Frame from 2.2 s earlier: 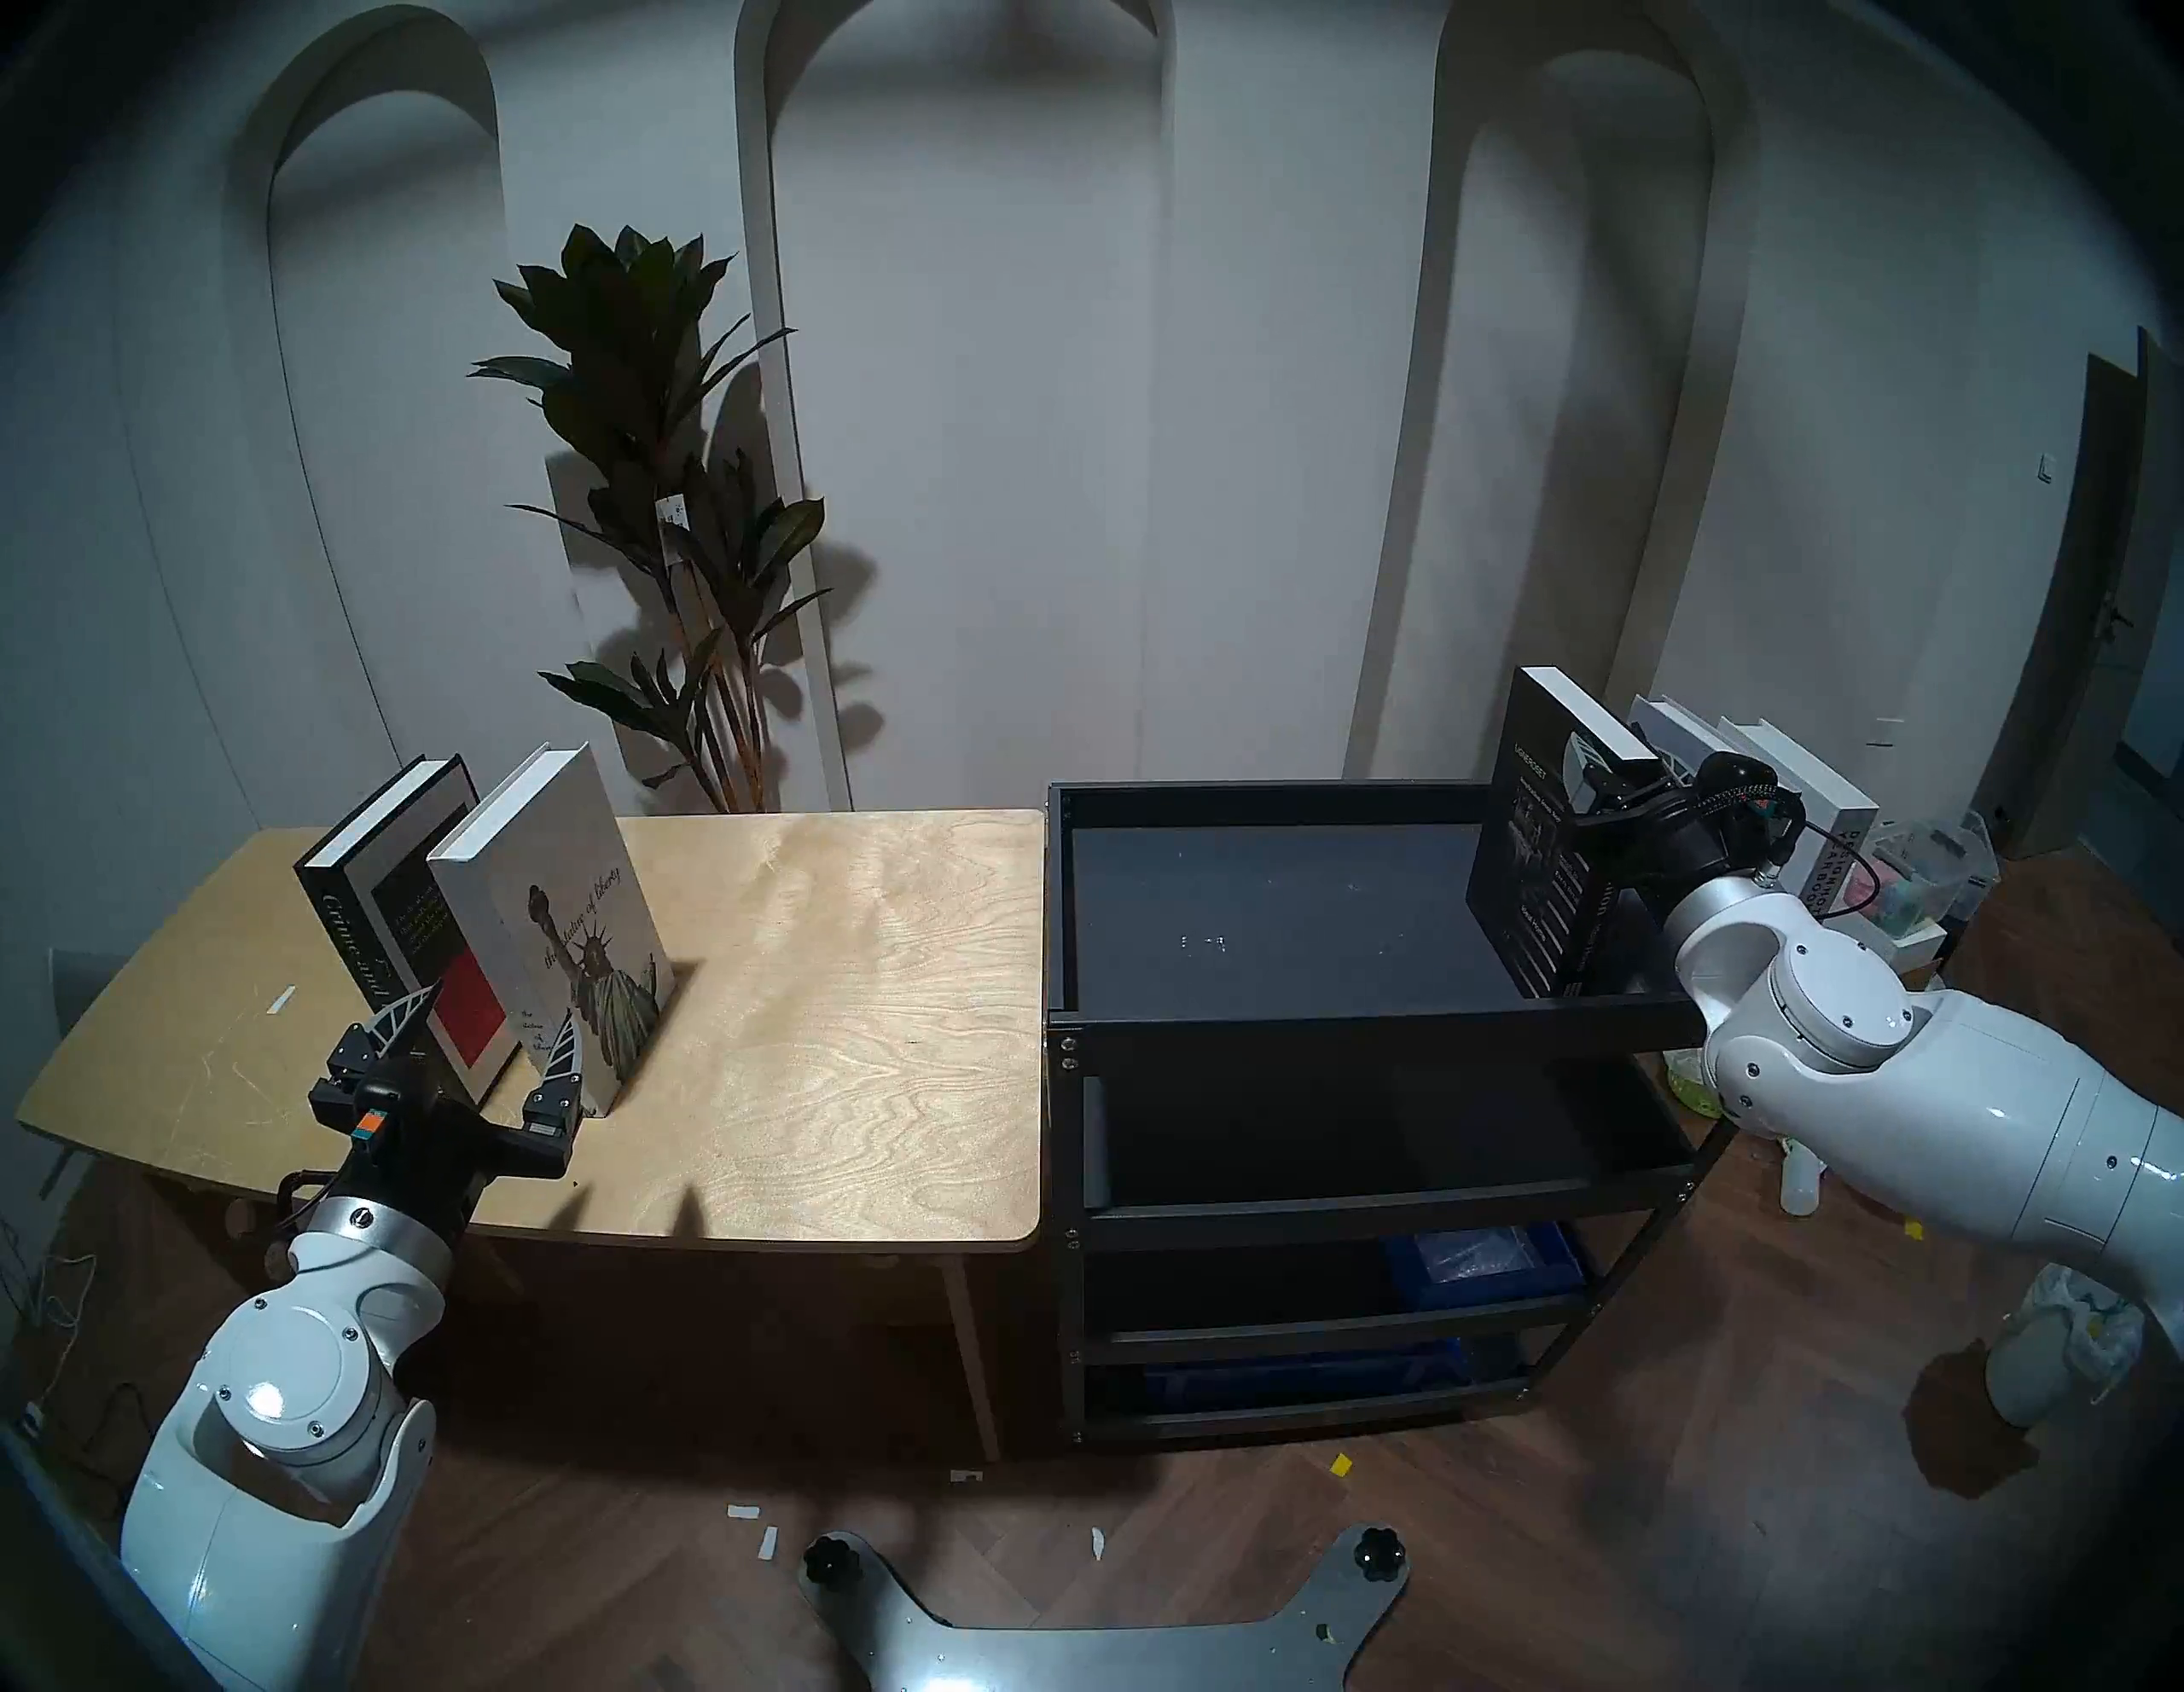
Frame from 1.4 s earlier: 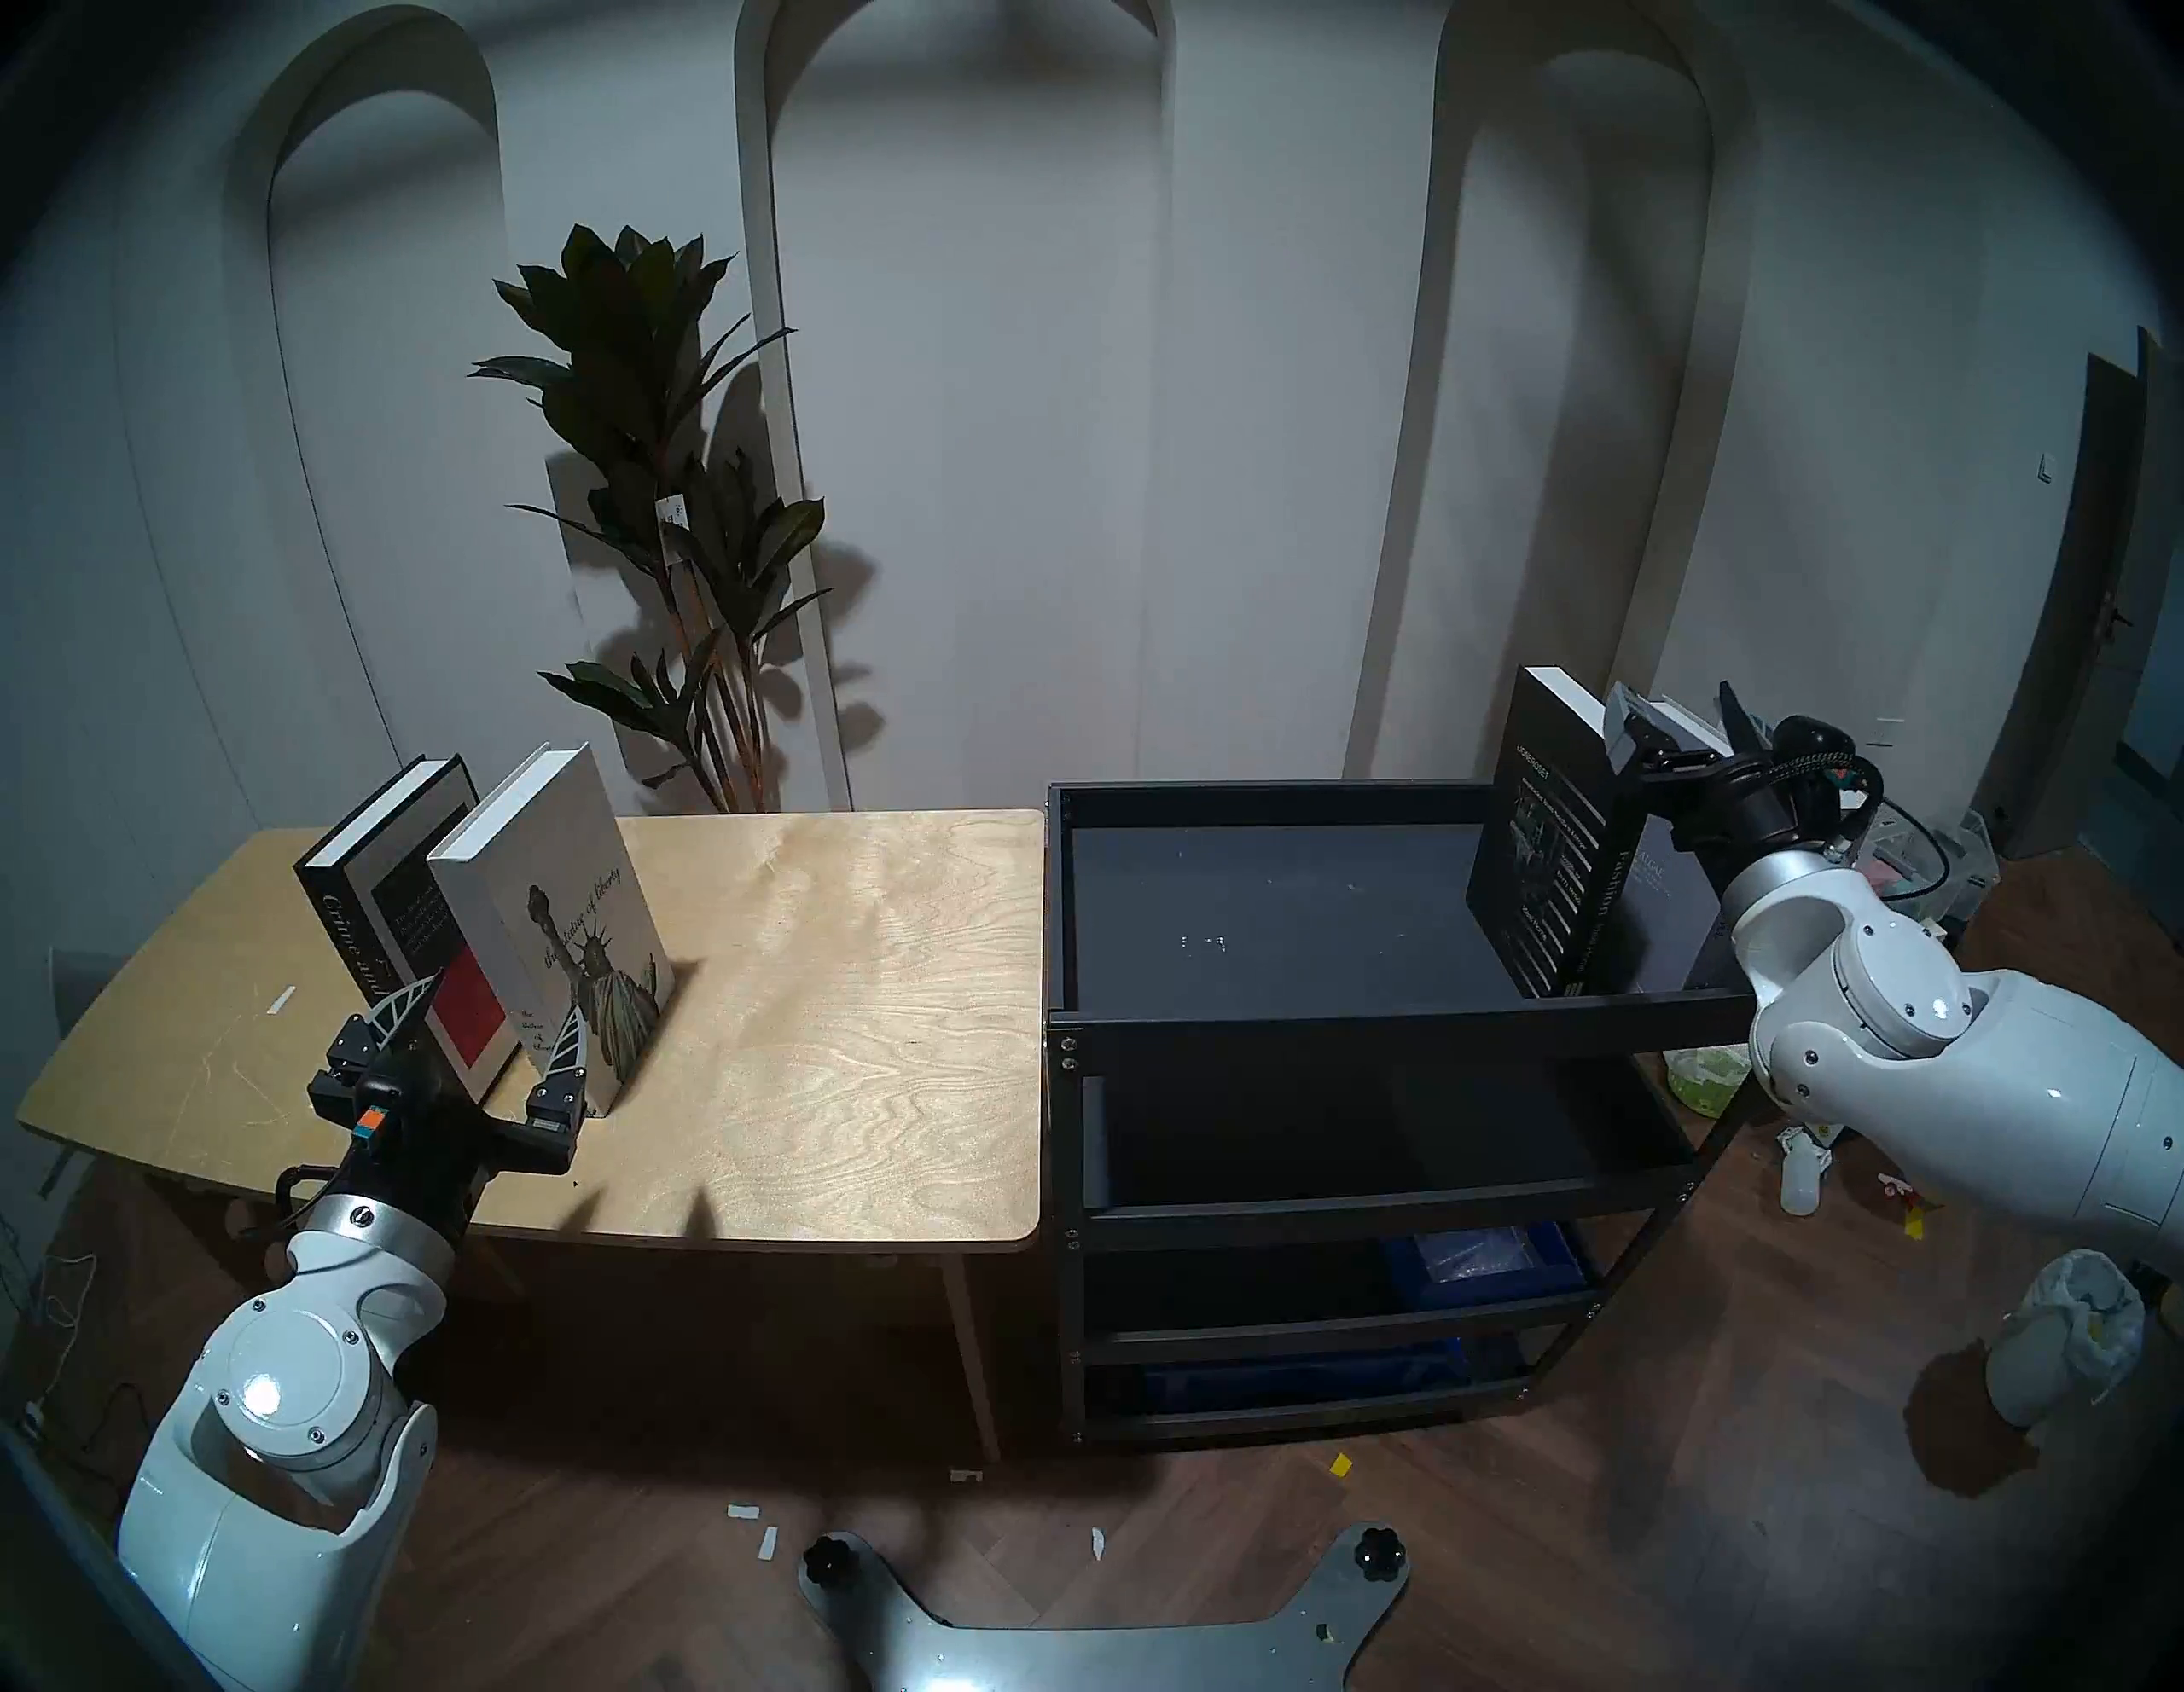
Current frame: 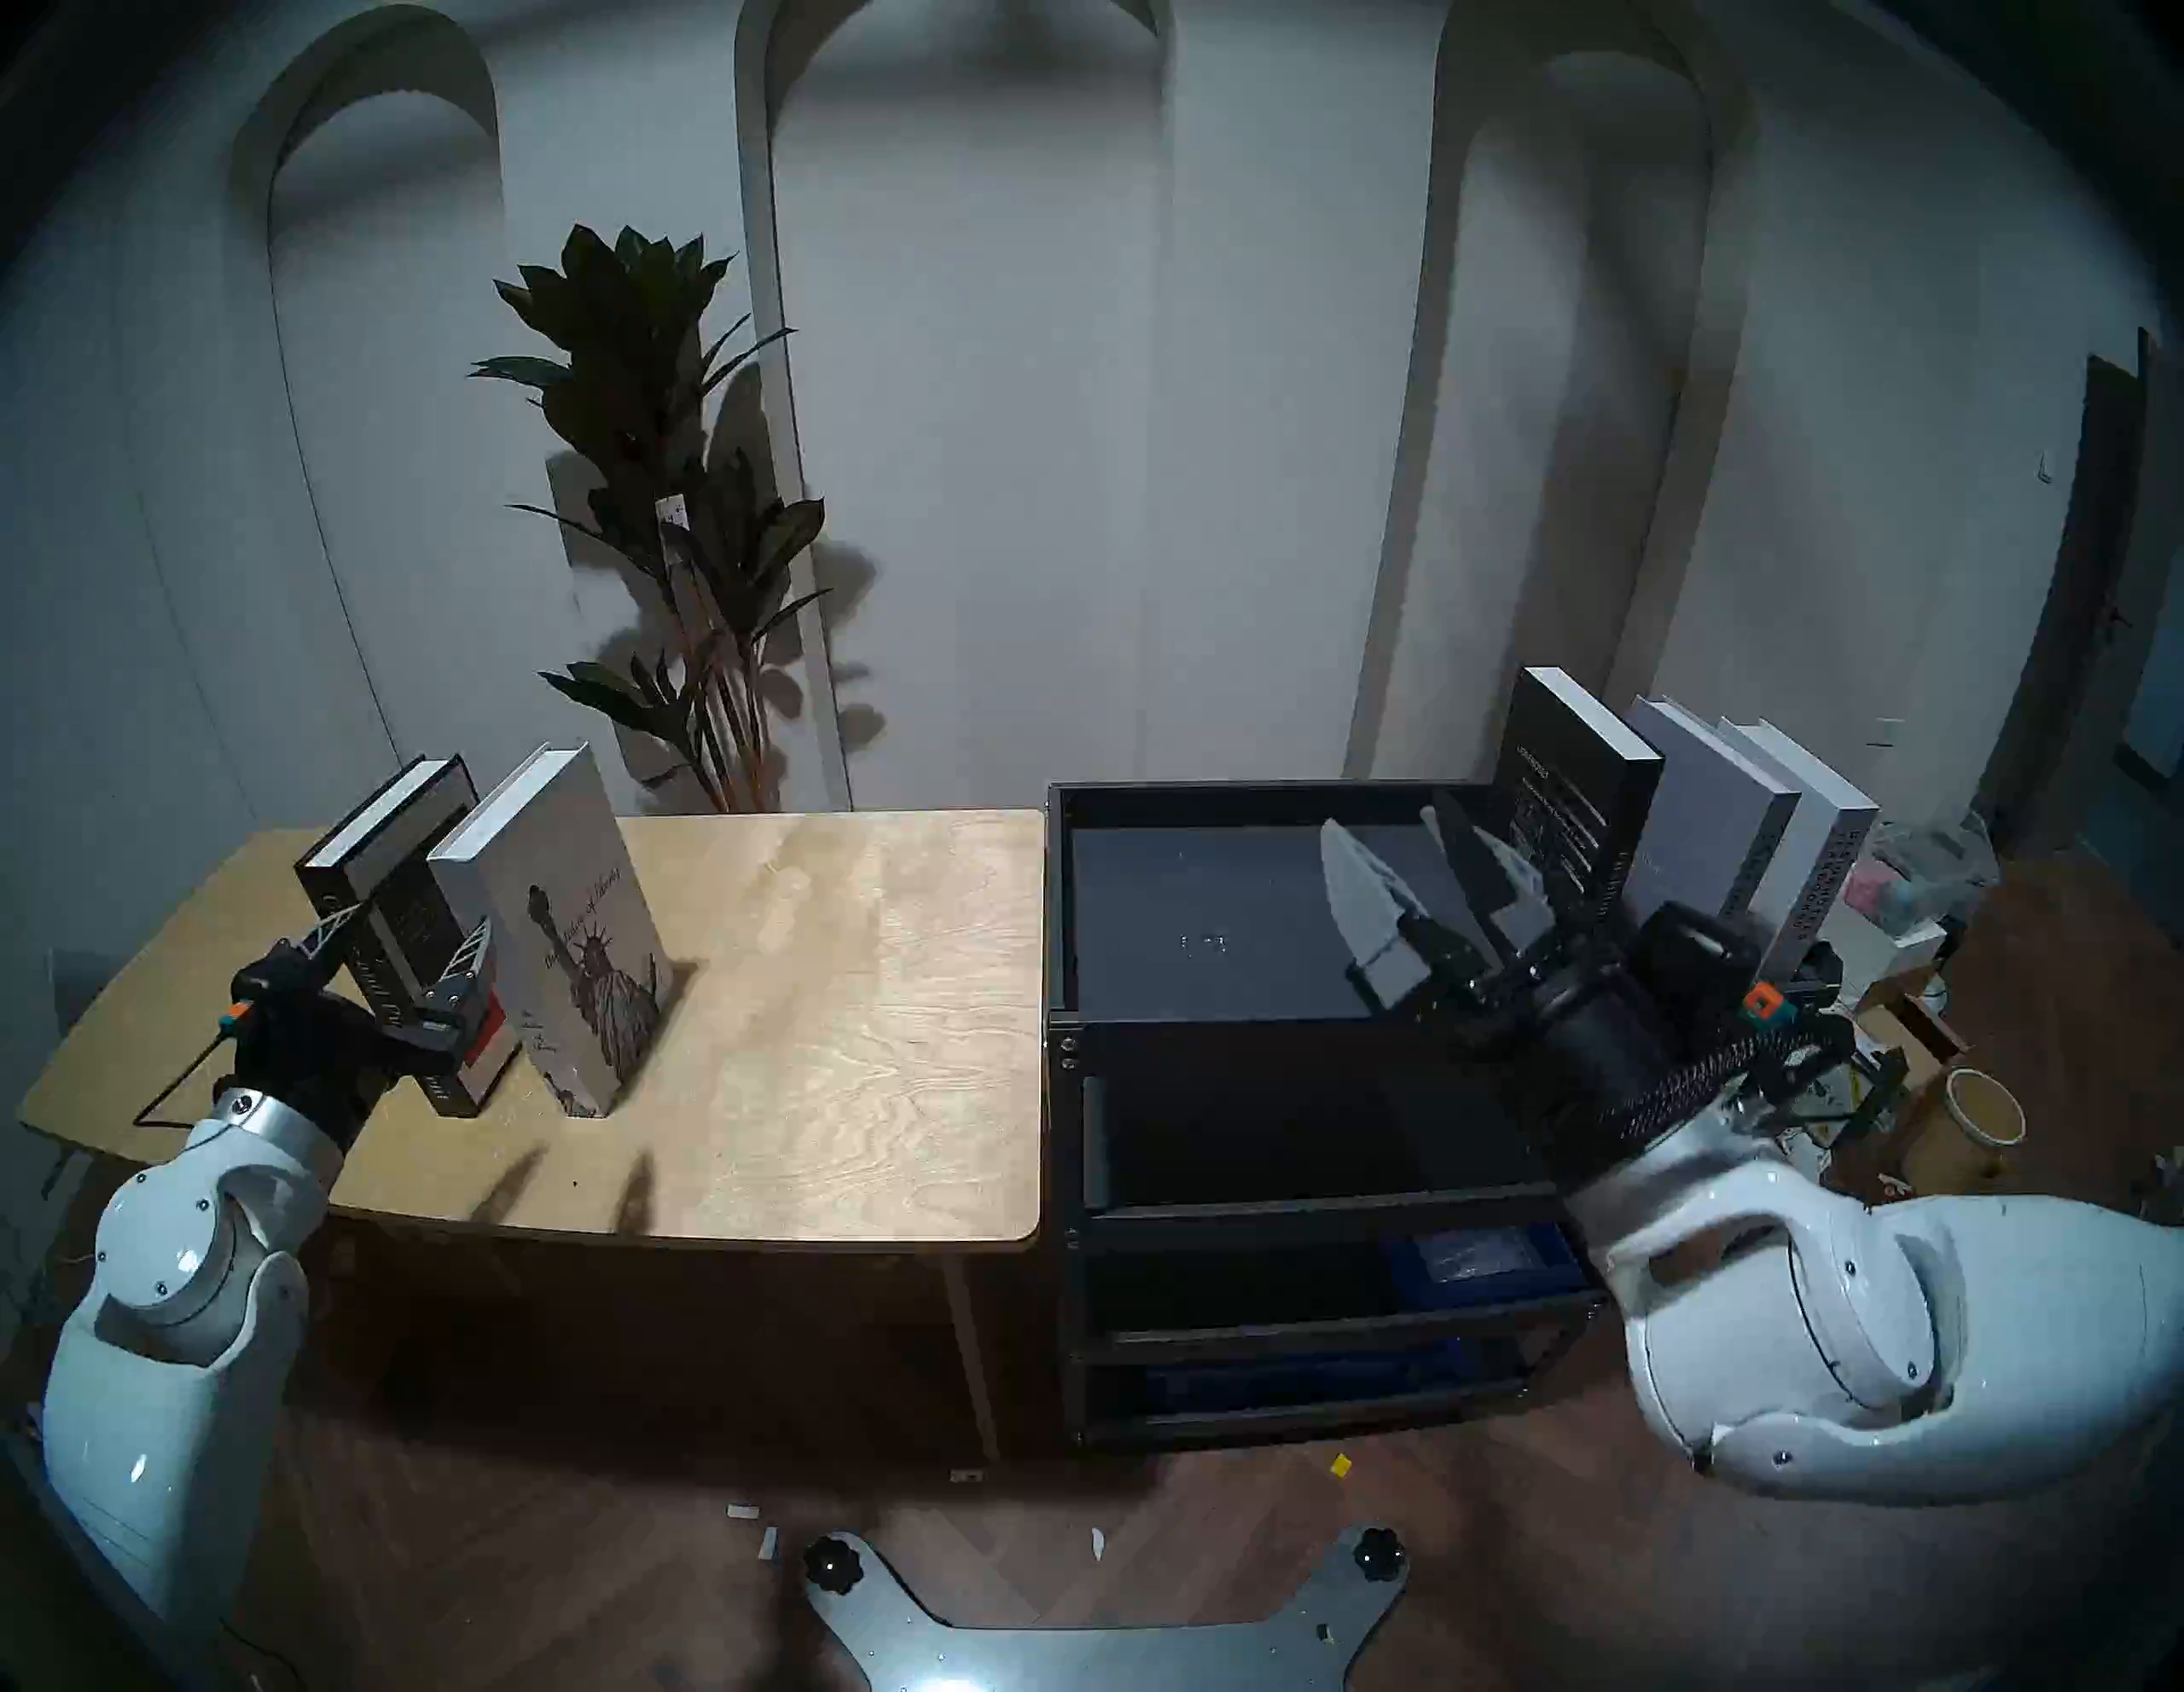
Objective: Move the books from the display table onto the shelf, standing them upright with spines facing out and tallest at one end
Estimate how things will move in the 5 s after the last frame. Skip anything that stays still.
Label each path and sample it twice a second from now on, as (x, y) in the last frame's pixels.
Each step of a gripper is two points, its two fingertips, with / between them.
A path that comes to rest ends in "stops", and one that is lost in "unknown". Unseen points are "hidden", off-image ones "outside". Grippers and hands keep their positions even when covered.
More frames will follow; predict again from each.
white book with Statue of Liberty cover: (556, 928) (556, 928) (556, 928) (567, 917) (605, 827) (672, 791) (716, 793) (754, 799) (792, 805) (782, 837) (767, 857)
robot's left gripper: (357, 913)/(467, 929) (427, 907)/(520, 920) (423, 889)/(508, 899) (438, 868)/(517, 868) (504, 777)/(532, 774) (588, 723)/(619, 720) (579, 704)/(612, 696) (611, 684)/(647, 673) (694, 710)/(732, 696) (694, 750)/(733, 733) (665, 765)/(703, 745)
robot's right gripper: (1414, 809)/(1328, 822) (1376, 873)/(1282, 898) (1347, 841)/(1241, 872) (1345, 821)/(1228, 851) (1292, 939)/(1174, 980) (1220, 982)/(1103, 1026) (1147, 942)/(1028, 986) (1072, 946)/(951, 994) (949, 930)/(825, 991) (861, 898)/(731, 964) (841, 869)/(720, 928)

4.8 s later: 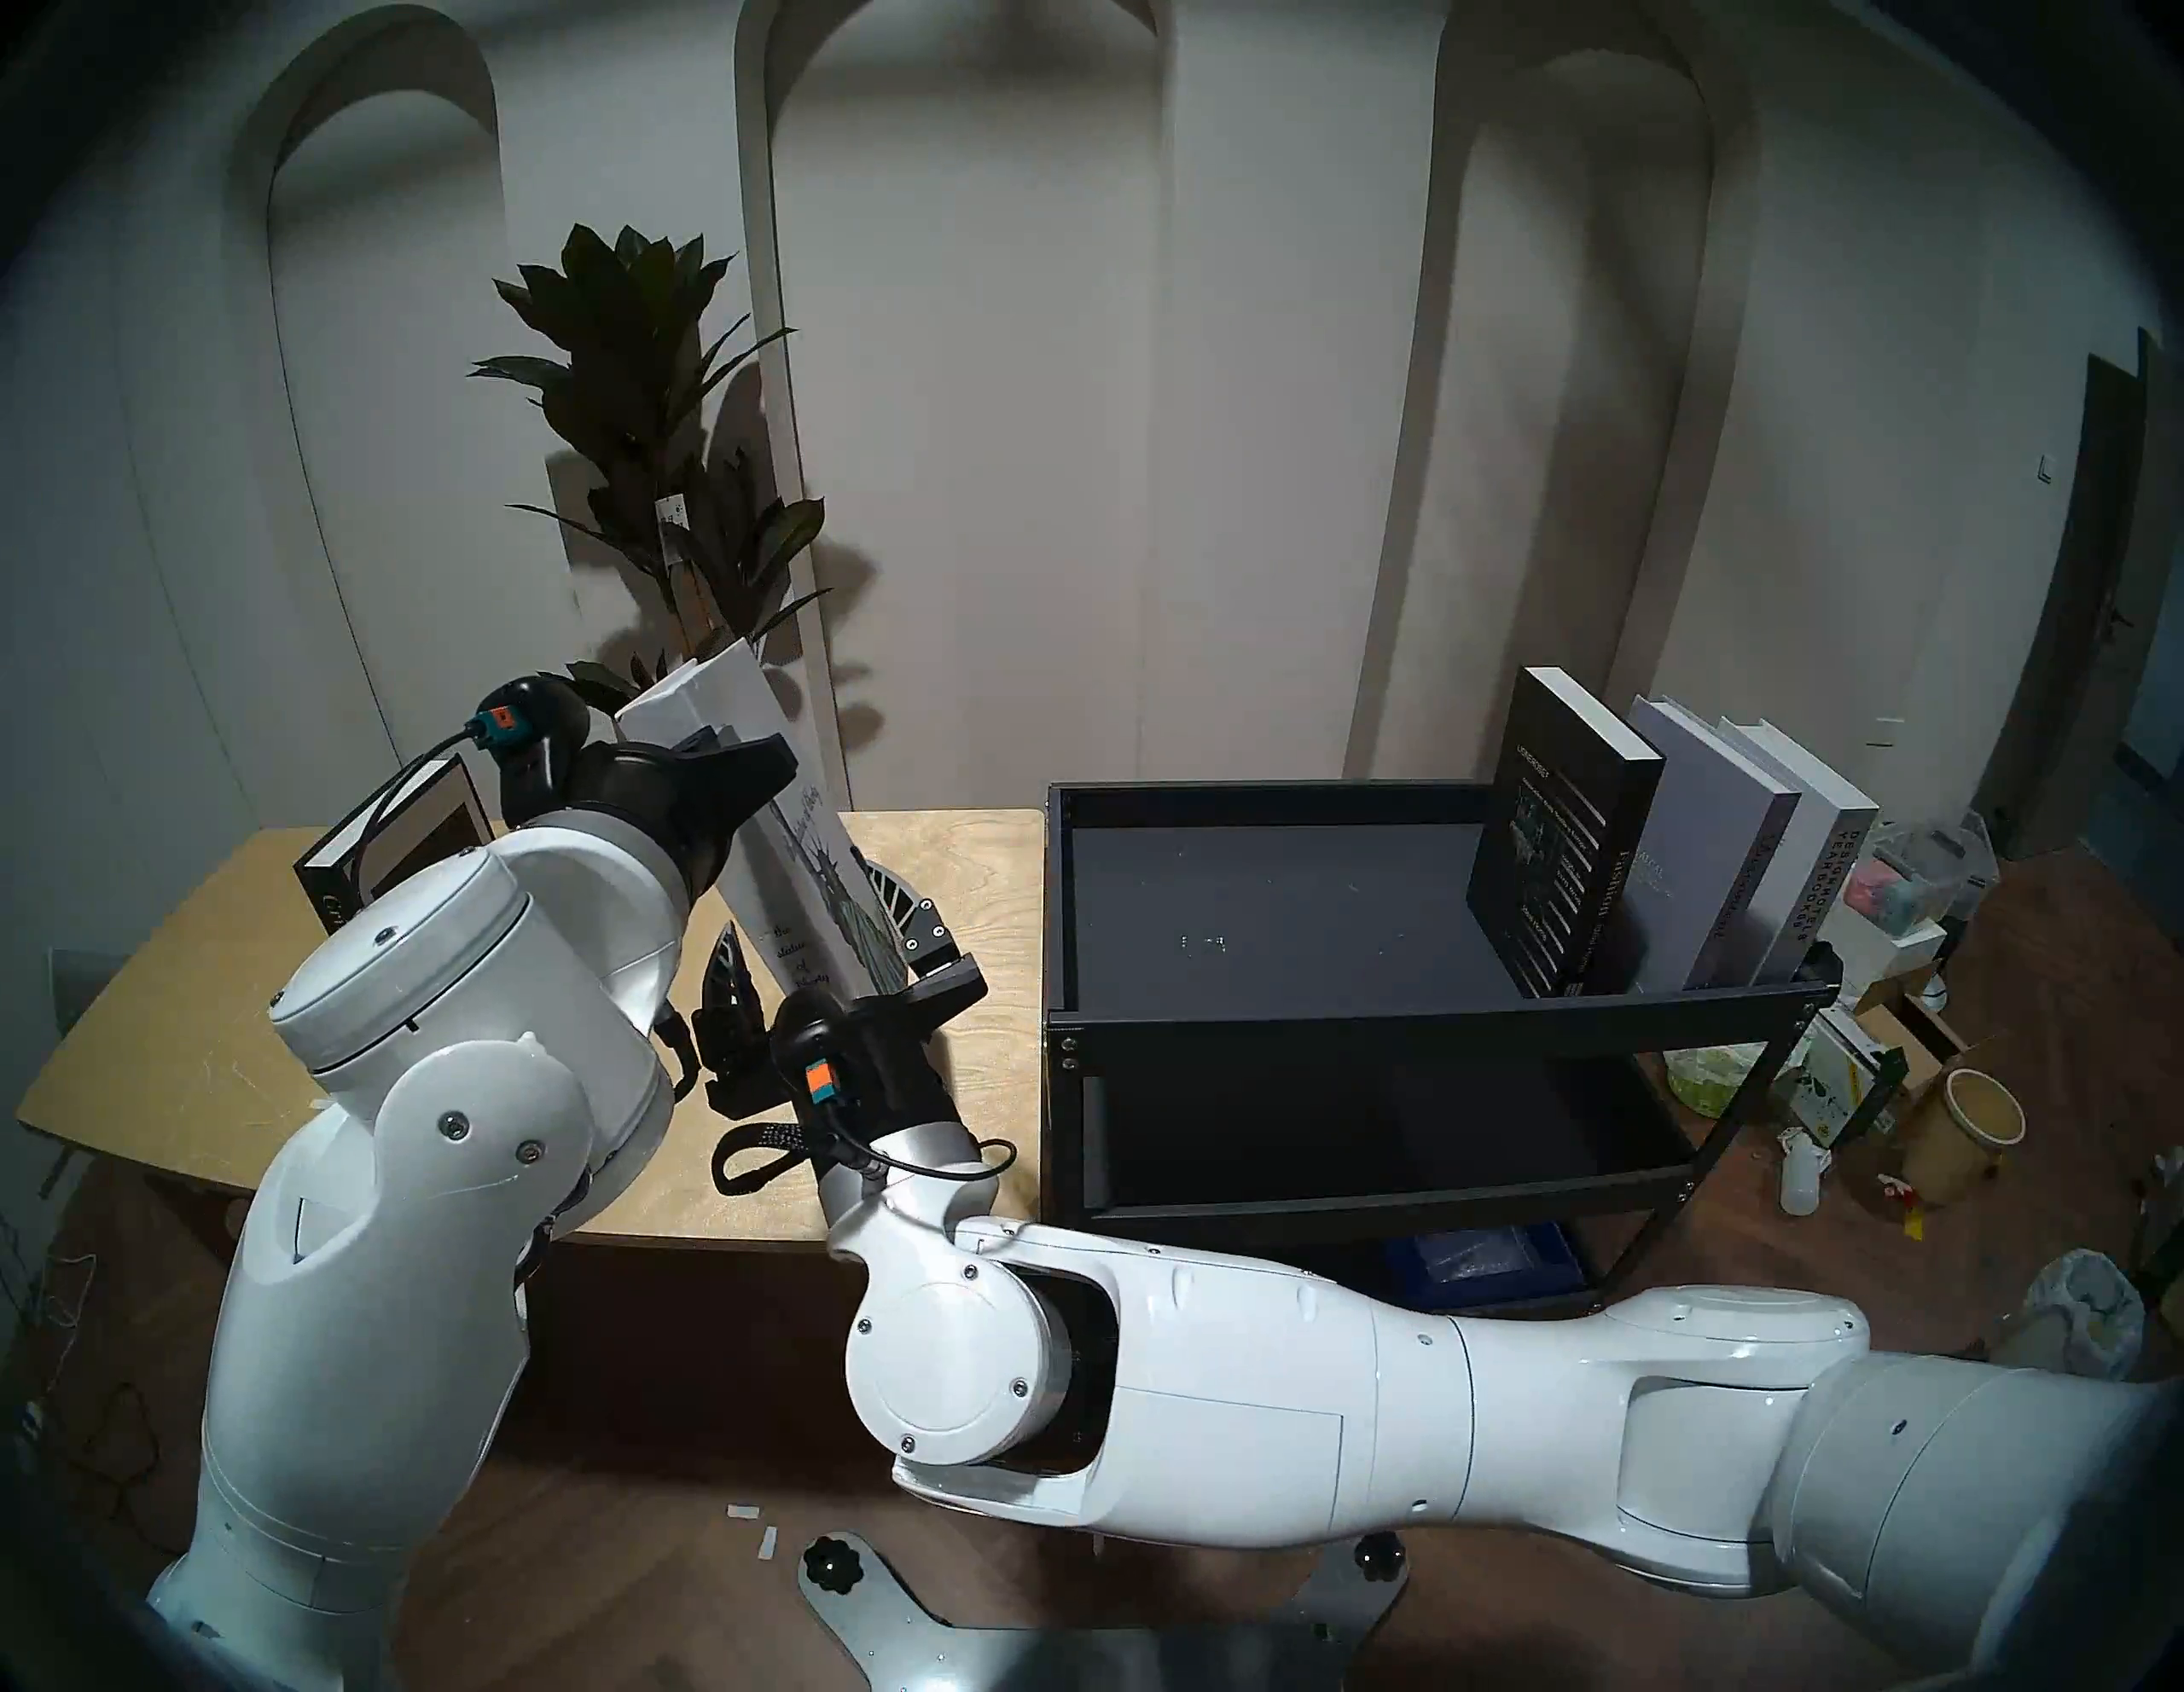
white book with Statue of Liberty cover: (764, 853) (772, 860) (776, 846) (817, 792) (901, 691) (1005, 605) (1180, 622) (1324, 685) (1424, 727) (1434, 693) (1442, 746)
robot's left gripper: (670, 761)/(709, 742) (683, 774)/(722, 753) (651, 765)/(689, 740) (547, 634)/(652, 534) (296, 448)/(392, 320) (203, 543)/(298, 425) (203, 705)/(308, 614) (196, 805)/(306, 729) (203, 842)/(319, 775) (211, 838)/(334, 778) (206, 852)/(332, 797)
robot's right gripper: (847, 875)/(722, 936) (821, 875)/(705, 933) (775, 885)/(731, 904) (808, 895)/(766, 910) (873, 773)/(827, 782) (1028, 673)/(977, 674) (1191, 690)/(1144, 689) (1328, 745)/(1285, 744) (1433, 783)/(1392, 784) (1442, 730)/(1401, 732) (1452, 780)/(1412, 784)

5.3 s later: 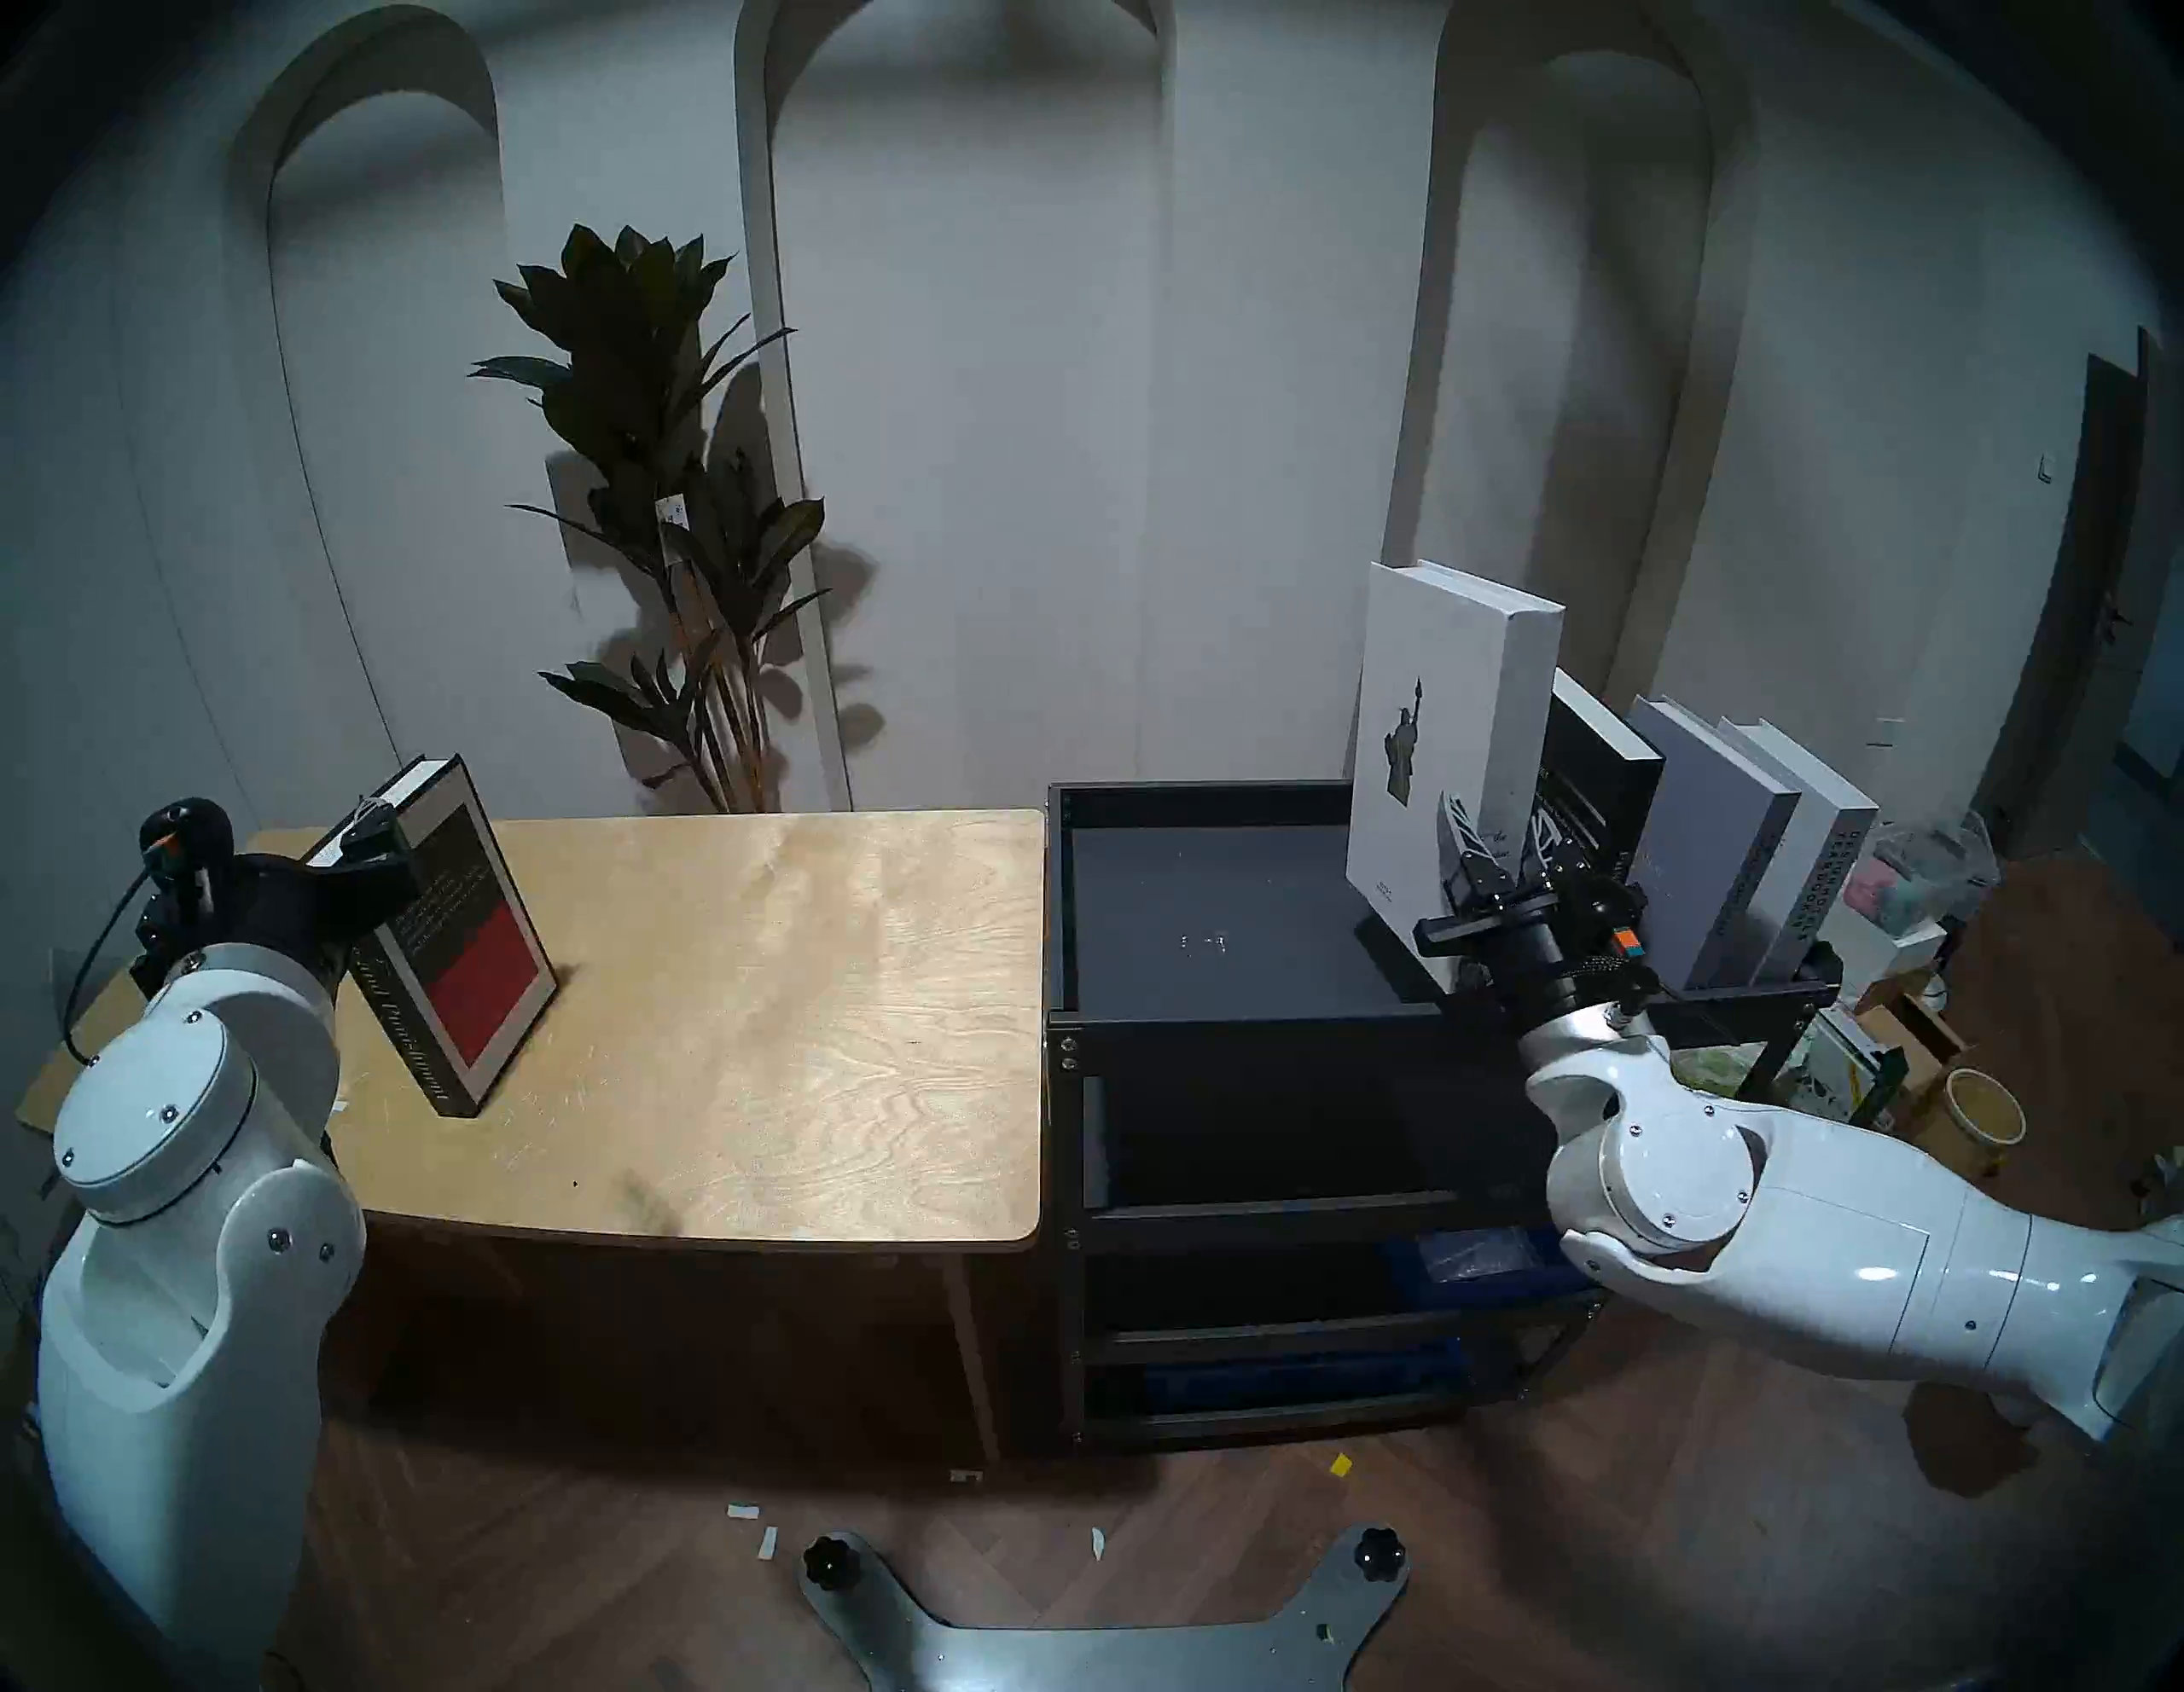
white book with Statue of Liberty cover: (1447, 774) (1430, 764) (1430, 780) (1430, 796) (1430, 812) (1438, 817) stops
robot's left gripper: (216, 859)/(345, 810) (190, 825)/(323, 788) (192, 832)/(325, 809) (181, 850)/(309, 828) (186, 847)/(315, 828) (190, 845)/(320, 828) (198, 822)/(333, 807) (218, 811)/(358, 798) (230, 816)/(372, 809) (202, 919)/(326, 925) (202, 924)/(317, 936)
robot's right gripper: (1476, 787)/(1436, 793) (1461, 777)/(1424, 783) (1457, 791)/(1419, 794) (1453, 766)/(1416, 771) (1446, 847)/(1411, 851) (1464, 876)/(1429, 878) (1515, 869)/(1420, 876) (1554, 774)/(1454, 778) (1644, 669)/(1537, 662) (1629, 695)/(1525, 701) (1527, 997)/(1431, 1024)

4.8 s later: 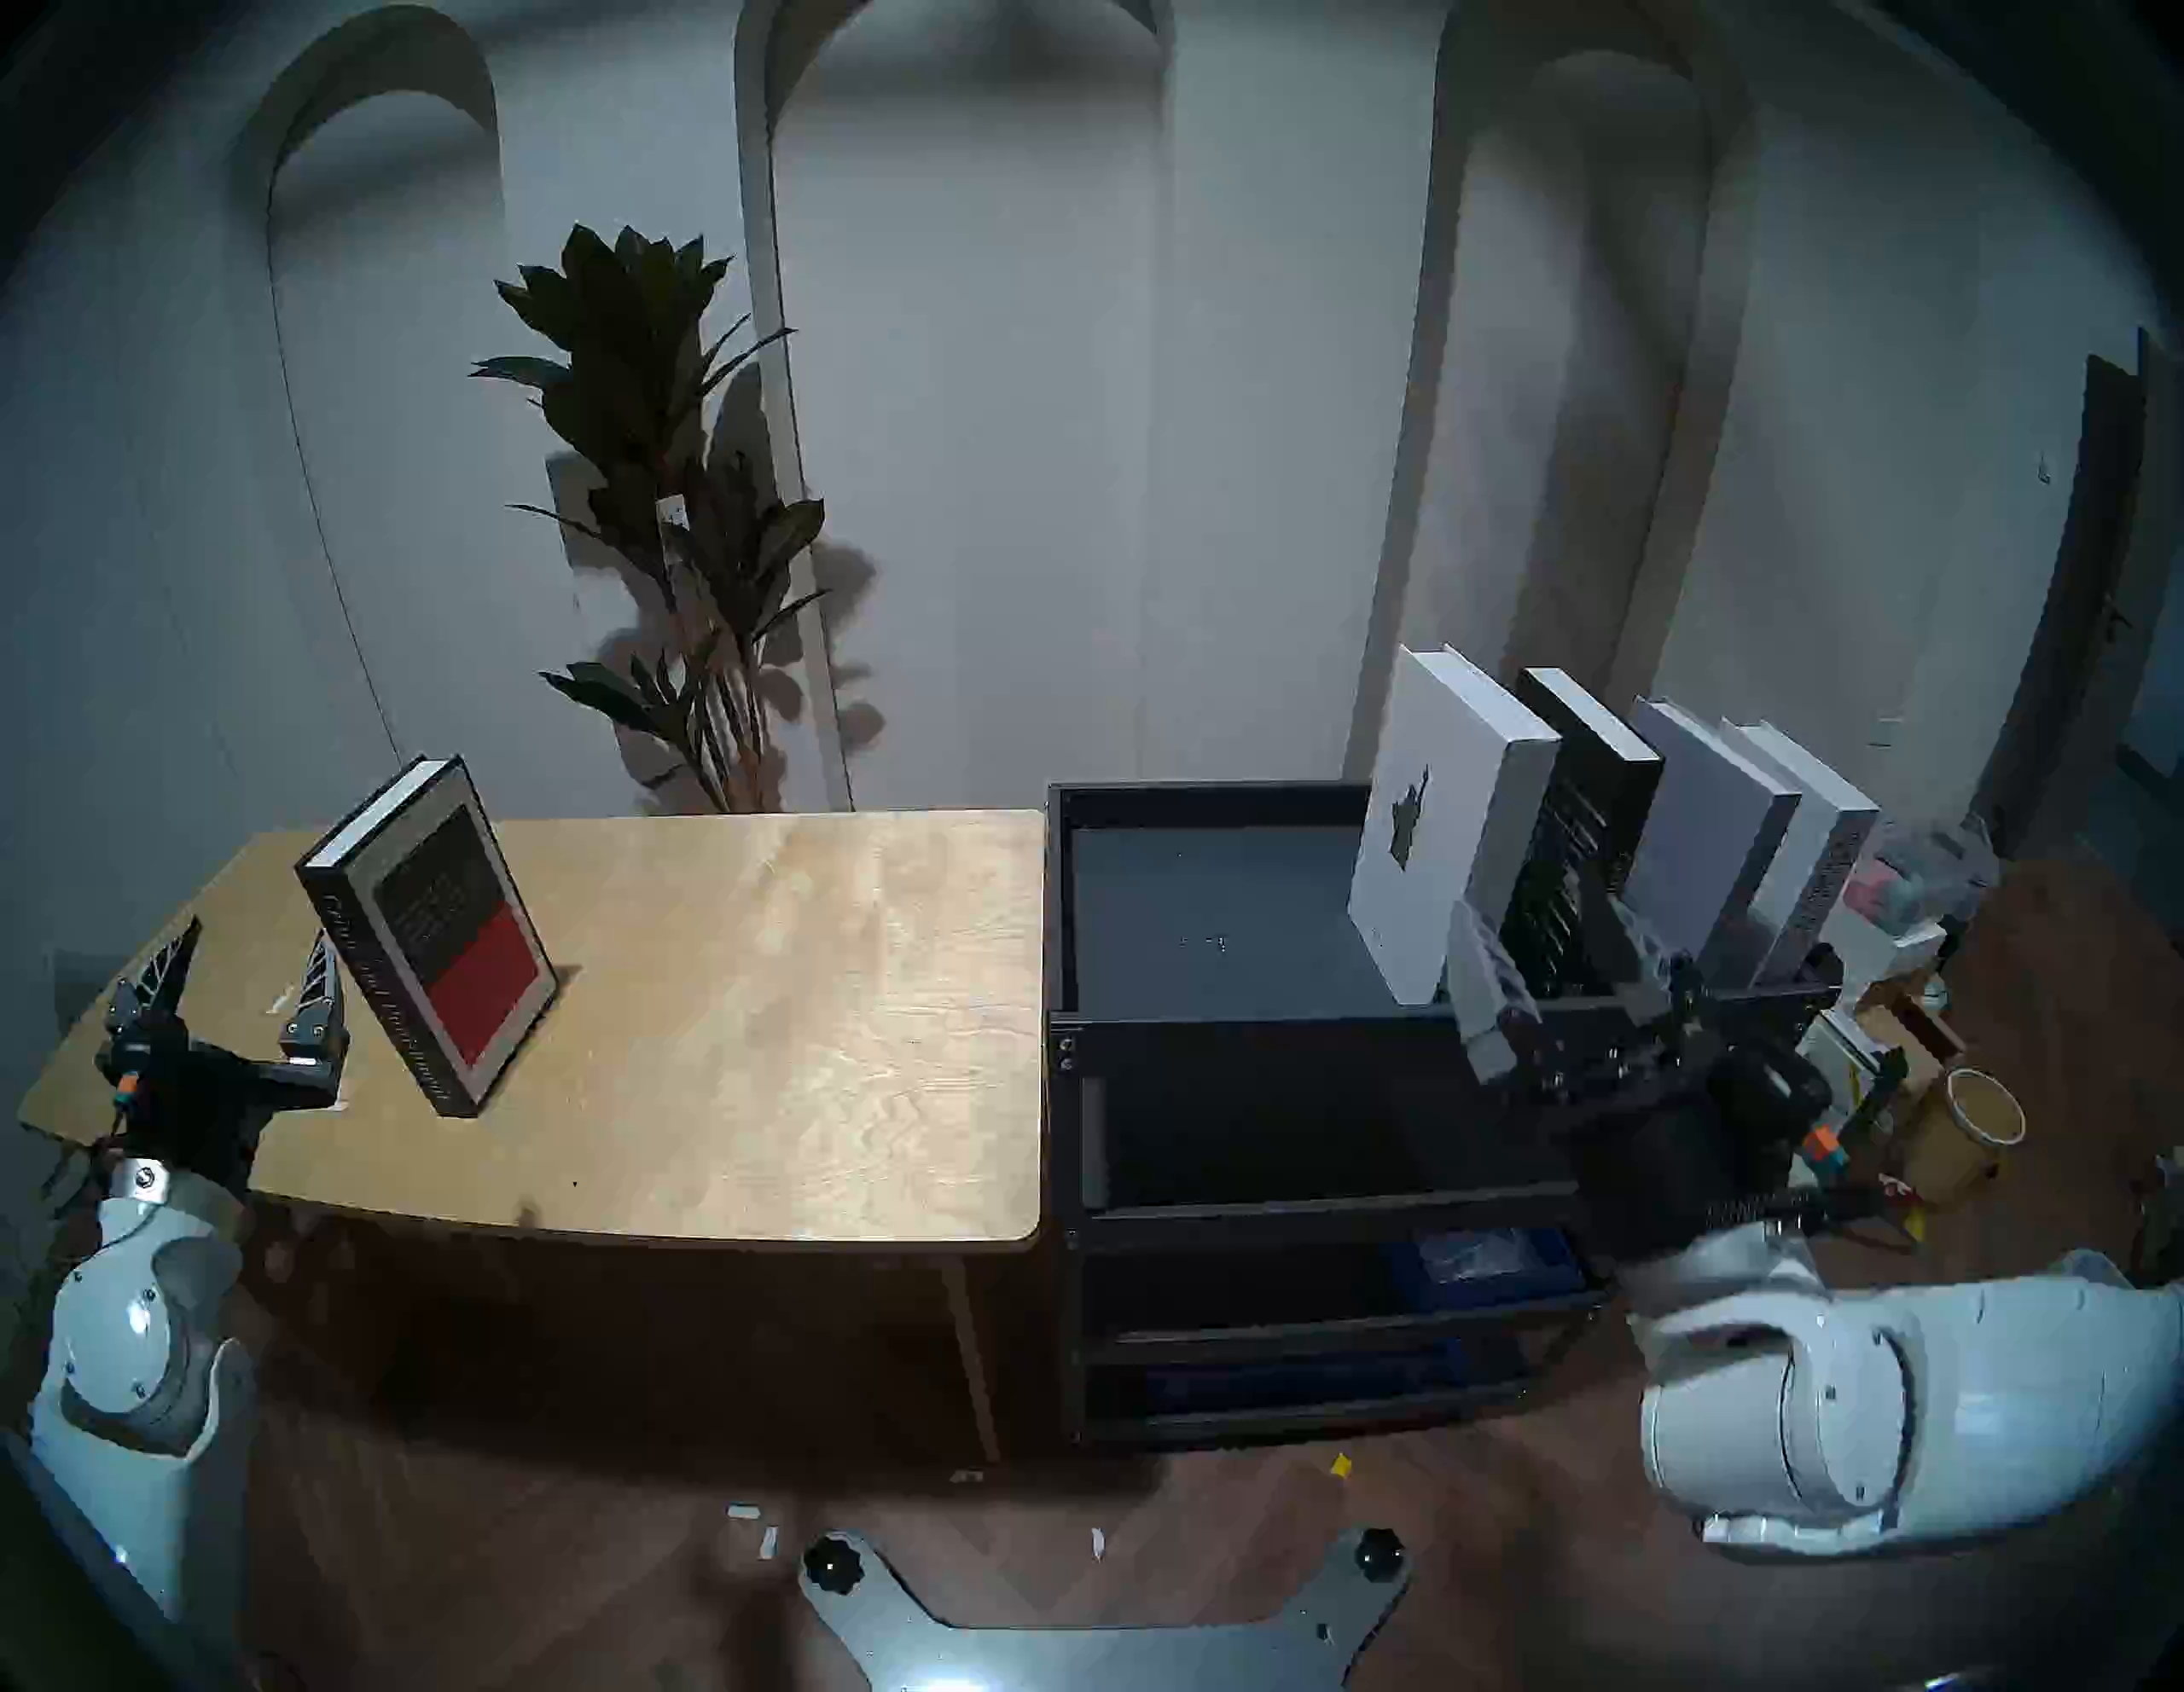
black and red book: (430, 931) (430, 931) (430, 931) (430, 931) (430, 931) (430, 931) (498, 846) (603, 739) (758, 658) (865, 616) (959, 627)
robot's left gripper: (188, 934)/(303, 944) (279, 918)/(394, 933) (266, 891)/(367, 898) (254, 866)/(340, 860) (284, 885)/(361, 873) (330, 891)/(391, 874) (423, 845)/(449, 850) (500, 673)/(528, 686) (690, 592)/(718, 605) (777, 538)/(806, 545) (906, 526)/(937, 527)
robot's right gripper: (1554, 867)/(1455, 888) (1515, 1172)/(1420, 1209) (1512, 1246)/(1417, 1299) (1509, 1245)/(1414, 1309) (1502, 1251)/(1408, 1325) (1493, 1259)/(1399, 1343) (1475, 1307)/(1381, 1402) (1471, 1362)/(1378, 1458) (1496, 1383)/(1405, 1482) (1507, 1390)/(1417, 1490) (1518, 1399)/(1430, 1500)

